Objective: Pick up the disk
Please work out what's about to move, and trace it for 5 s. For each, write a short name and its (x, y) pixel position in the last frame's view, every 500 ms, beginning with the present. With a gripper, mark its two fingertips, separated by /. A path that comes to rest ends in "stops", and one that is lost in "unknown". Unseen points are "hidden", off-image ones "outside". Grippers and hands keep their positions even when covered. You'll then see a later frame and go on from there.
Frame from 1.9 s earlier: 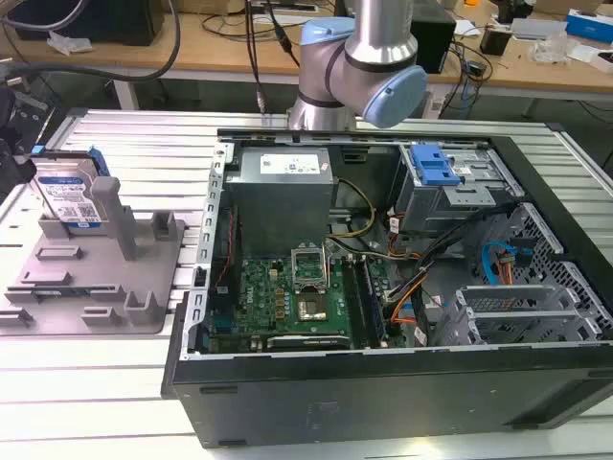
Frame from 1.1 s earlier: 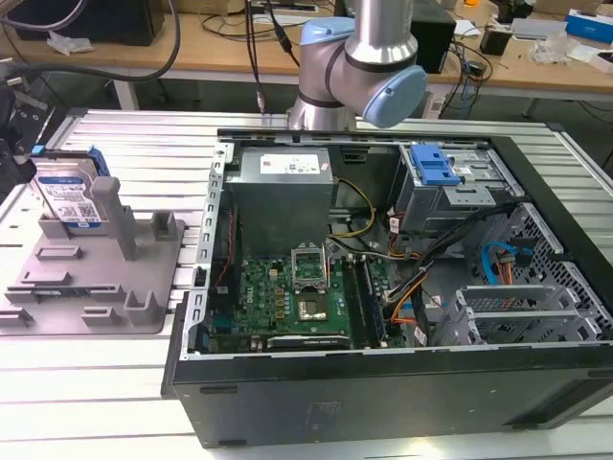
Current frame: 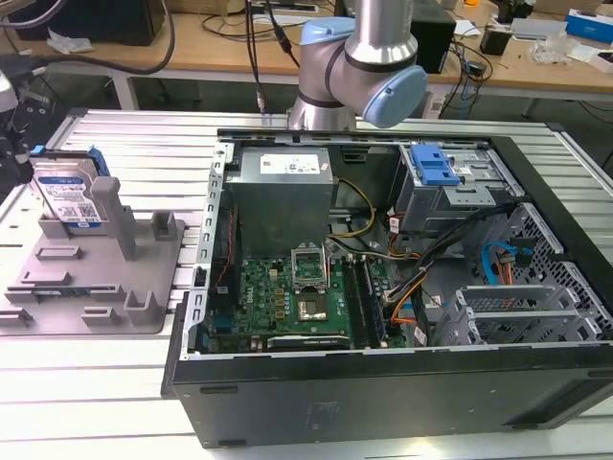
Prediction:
gripper: (30, 178)/(0, 186) (28, 179)/(0, 186) (28, 180)/(0, 187) (28, 180)/(0, 188) (39, 175)/(0, 190) (45, 172)/(0, 192) (44, 171)/(1, 195) (42, 171)/(6, 197) (42, 170)/(10, 198) (43, 170)/(15, 198) (45, 170)/(21, 198)

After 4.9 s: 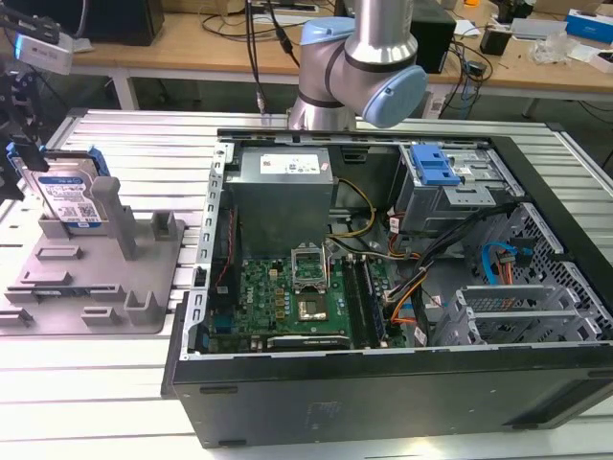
gripper: (45, 170)/(20, 198) (46, 170)/(23, 198) (48, 166)/(26, 194) (52, 156)/(32, 183) (57, 147)/(37, 172) (59, 138)/(40, 161) (55, 133)/(36, 156) (46, 136)/(29, 158) (42, 138)/(27, 161) stops

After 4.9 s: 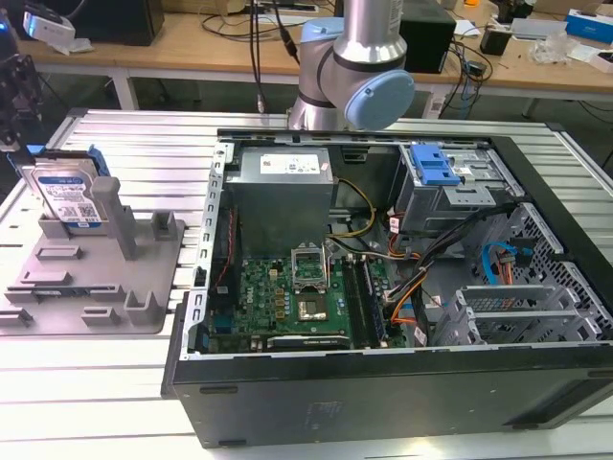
gripper: (42, 143)/(28, 165) (44, 145)/(29, 167) (45, 148)/(30, 170) (46, 150)/(32, 172) (47, 151)/(33, 173) (47, 153)/(33, 175) (48, 155)/(34, 177) stops

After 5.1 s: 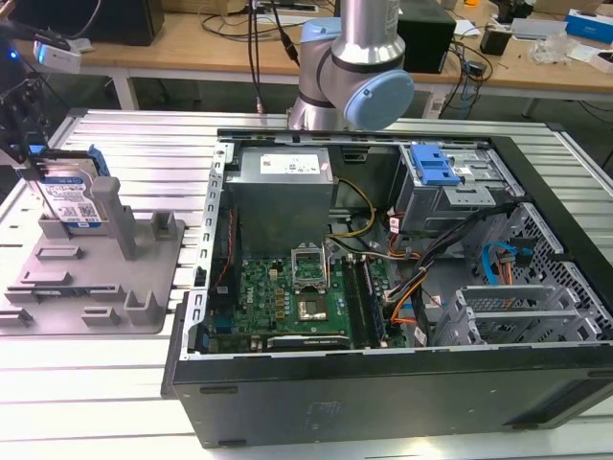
hard disk in blue caddy: (67, 192) (67, 192) (67, 192) (67, 192) (68, 192) (68, 192) (67, 190) (66, 187) (57, 164) (48, 141) (38, 119)
gripper: (49, 159)/(36, 180) (49, 160)/(36, 181) (49, 162)/(37, 182) (48, 165)/(38, 182) (47, 170)/(40, 181) (47, 170)/(40, 181) (46, 167)/(39, 179) (44, 164)/(37, 176) (28, 136)/(24, 148) (13, 108)/(11, 120) (0, 82)/(0, 94)

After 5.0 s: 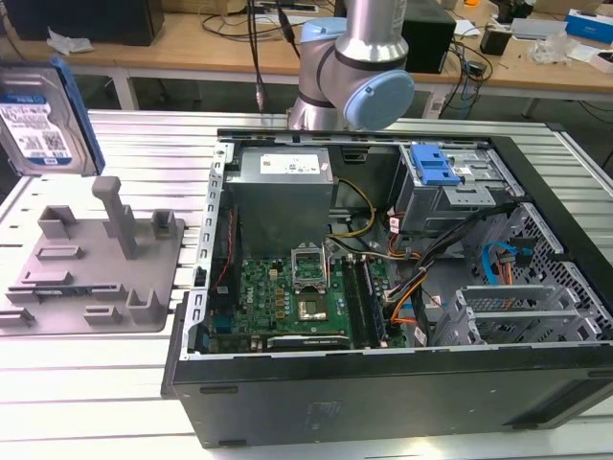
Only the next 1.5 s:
hard disk in blue caddy: (38, 119) (26, 94) (19, 77) (13, 65)
gripper: (0, 82)/(0, 94) (0, 50)/(0, 62) outside outside

